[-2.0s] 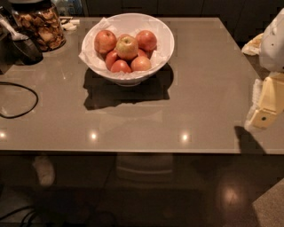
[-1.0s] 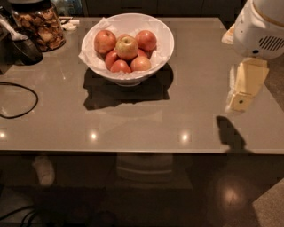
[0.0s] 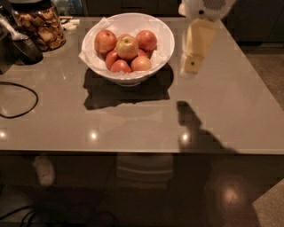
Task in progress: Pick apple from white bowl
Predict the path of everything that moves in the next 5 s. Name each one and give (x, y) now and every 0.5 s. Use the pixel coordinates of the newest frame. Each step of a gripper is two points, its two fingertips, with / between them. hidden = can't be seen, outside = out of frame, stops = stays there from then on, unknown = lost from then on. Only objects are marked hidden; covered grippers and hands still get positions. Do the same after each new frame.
robot gripper: (187, 75)/(180, 12) (178, 70)/(173, 7) (163, 62)/(161, 3) (152, 49)/(151, 0) (145, 41)/(145, 0) (138, 40)/(140, 1) (134, 43)/(137, 3) (132, 48)/(134, 9) (132, 53)/(134, 13) (131, 57)/(133, 18) (129, 59)/(131, 19)

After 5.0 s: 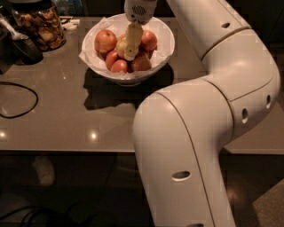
yellow-green apple: (127, 48) (127, 48) (127, 48) (127, 48) (127, 48) (127, 48) (127, 47) (126, 47) (125, 43) (126, 37) (126, 32)
robot gripper: (129, 59)/(131, 19) (127, 60)/(129, 21) (127, 62)/(129, 23) (128, 61)/(129, 27) (129, 60)/(130, 32) (129, 59)/(130, 35) (130, 58)/(130, 38) (128, 57)/(129, 37) (128, 53)/(129, 33) (128, 48)/(129, 27) (129, 43)/(130, 22)

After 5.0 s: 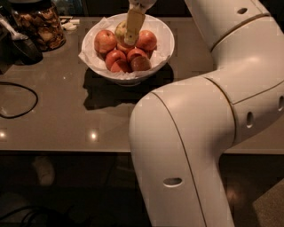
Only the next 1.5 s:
yellow-green apple: (126, 32) (125, 25) (125, 18) (126, 13)
robot gripper: (129, 43)/(130, 22) (129, 35)/(129, 14) (130, 28)/(130, 7) (130, 23)/(130, 3)

